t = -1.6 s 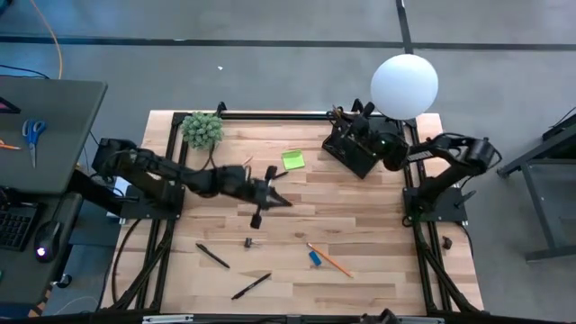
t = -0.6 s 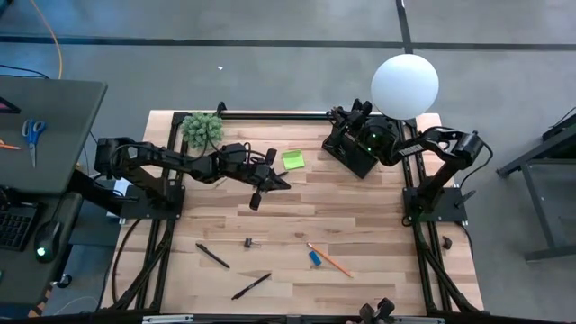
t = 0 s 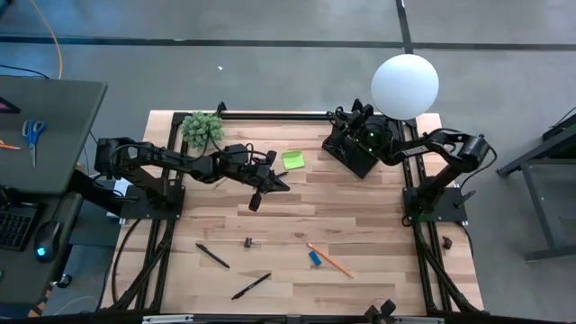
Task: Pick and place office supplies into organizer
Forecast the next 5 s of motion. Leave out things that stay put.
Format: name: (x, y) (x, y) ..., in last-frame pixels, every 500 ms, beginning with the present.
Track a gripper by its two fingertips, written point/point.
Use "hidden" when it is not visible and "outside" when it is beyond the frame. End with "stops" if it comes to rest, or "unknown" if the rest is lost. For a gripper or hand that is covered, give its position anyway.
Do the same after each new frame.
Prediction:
robot's left gripper: (289, 190)/(289, 190) (290, 189)/(290, 189) (290, 192)/(290, 192) (291, 212)/(291, 212) (287, 227)/(287, 227) (284, 240)/(284, 240) (281, 248)/(281, 248) stops
robot's right gripper: (332, 115)/(336, 112) (337, 123)/(341, 118) (332, 152)/(334, 147) (329, 188)/(331, 181) (325, 216)/(326, 209) (318, 238)/(319, 232) (310, 255)/(310, 247) (306, 269)/(305, 261) (303, 261)/(302, 254) (309, 260)/(310, 253) (319, 262)/(320, 255)

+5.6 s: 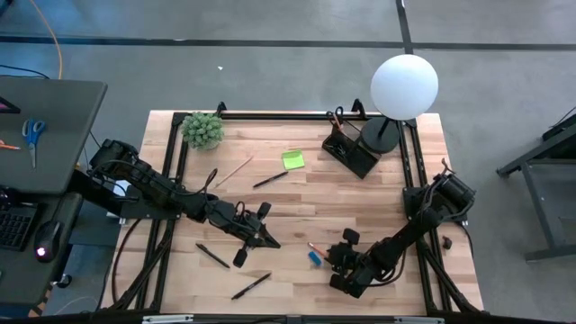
orange pencil: (330, 260) (332, 257) (328, 258) (320, 261) (313, 266) (309, 277) (305, 288) (304, 291) (307, 289) (310, 282) (312, 276)
robot's left gripper: (280, 248)/(280, 248) (280, 248)/(280, 248) (281, 246)/(281, 246) (287, 242)/(287, 242) (290, 239)/(290, 239) (283, 237)/(283, 237) (275, 245)/(275, 245) stops
robot's right gripper: (326, 258)/(328, 251) (328, 252)/(328, 252) (328, 246)/(328, 245) (342, 242)/(342, 242) (330, 241)/(331, 240) (302, 269)/(303, 261) (299, 292)/(299, 284) (305, 292)/(305, 284) (308, 293)/(309, 285) (312, 280)/(313, 273) (314, 273)/(315, 269)

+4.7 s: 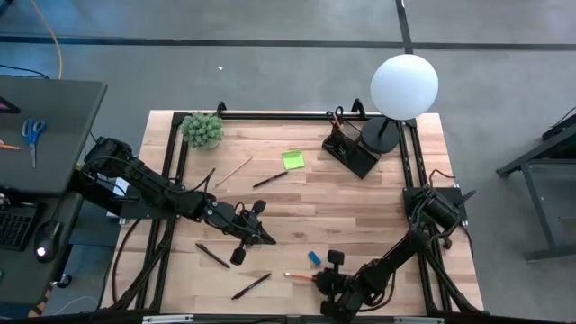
orange pencil: (311, 278) (312, 275) (315, 272) (327, 257) (344, 245) (342, 241) (338, 240) stops
robot's left gripper: (275, 244)/(275, 244) (275, 244)/(275, 244) (276, 244)/(276, 244) (276, 243)/(276, 243) (290, 237)/(290, 237) (307, 234)/(305, 241) (322, 228)/(320, 246) (324, 227)/(324, 237) (324, 230)/(324, 232) (324, 231)/(324, 232) (323, 235)/(323, 235)
robot's right gripper: (314, 276)/(314, 274) (315, 273)/(317, 267) (320, 270)/(320, 269) (326, 257)/(326, 256) (351, 247)/(351, 246) (345, 241)/(346, 240) (341, 243)/(341, 242) (340, 242)/(340, 241) (332, 238)/(332, 238) (319, 235)/(320, 234) (314, 236)/(315, 234)

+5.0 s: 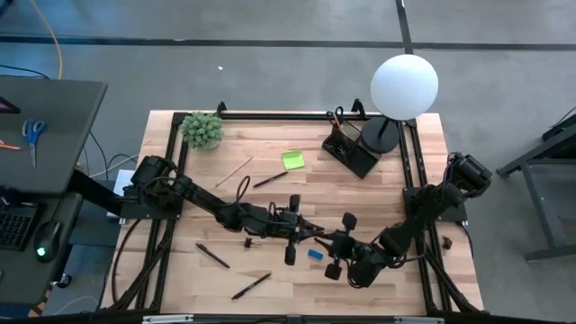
orange pencil: (334, 239) (334, 239) (336, 230) (340, 194) (347, 141) (345, 125) (345, 125) (345, 129) stops
robot's left gripper: (323, 235)/(323, 235) (323, 239)/(323, 239) (320, 233)/(319, 239) (305, 241)/(300, 257) (304, 222)/(301, 231) (290, 186)/(289, 191) (286, 181)/(285, 185) (285, 183)/(284, 187) (284, 184)/(283, 188) (285, 187)/(284, 190) (286, 193)/(285, 197)
robot's right gripper: (314, 236)/(315, 234) (310, 234)/(311, 231) (316, 225)/(316, 224) (337, 180)/(338, 180) (362, 131)/(362, 130) (344, 108)/(344, 108) (340, 111)/(341, 111) (342, 120)/(345, 118) (332, 133)/(338, 128) (321, 187)/(323, 181) (318, 228)/(319, 220)

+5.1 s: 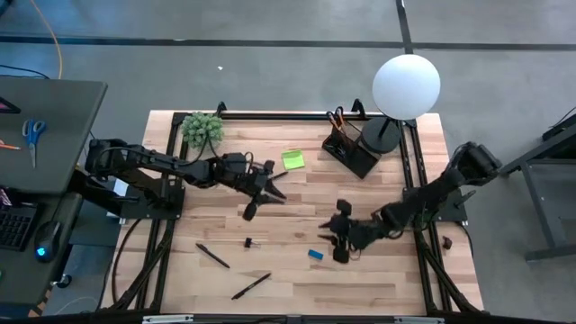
blue eraser: (315, 255) (315, 255) (315, 255) (315, 255) (319, 232) (324, 204) (329, 177) hidden hidden hidden hidden
robot's left gripper: (286, 200)/(285, 203) (283, 222)/(282, 226) (281, 230)/(280, 233) (281, 229)/(280, 233) (281, 228)/(280, 232) (280, 231)/(279, 235) (280, 231)/(279, 234) (278, 235)/(276, 239) stops
robot's right gripper: (317, 237)/(318, 229) (315, 262)/(316, 254) (316, 261)/(318, 252) (316, 261)/(319, 247) (316, 259)/(317, 254) (318, 248)/(319, 244) (329, 184)/(331, 181) (340, 150)/(342, 147) (338, 150)/(341, 145) (337, 151)/(341, 145) (328, 165)/(332, 159)

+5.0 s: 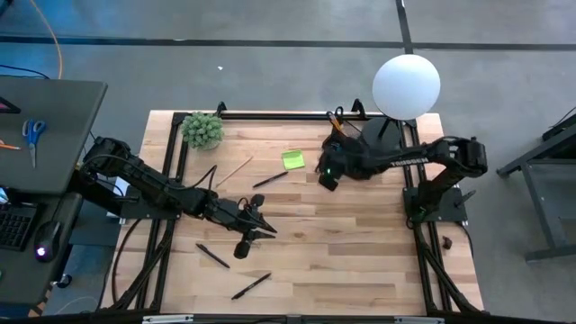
robot's left gripper: (276, 234)/(275, 237) (272, 219)/(272, 223) (269, 196)/(269, 200) (262, 186)/(263, 189) (261, 176)/(262, 179) (262, 173)/(265, 180) (263, 170)/(266, 181) (265, 174)/(268, 184) (266, 179)/(266, 180) (266, 180)/(266, 181) (273, 188)/(273, 189)
robot's right gripper: (328, 165)/(332, 159) (307, 205)/(309, 198) (289, 194)/(290, 186) (278, 181)/(278, 174) (277, 181)/(276, 174) (276, 186)/(275, 179) (278, 190)/(276, 182) (280, 190)/(278, 182) (281, 191)/(280, 183) (289, 193)/(288, 185) (286, 195)/(285, 188)

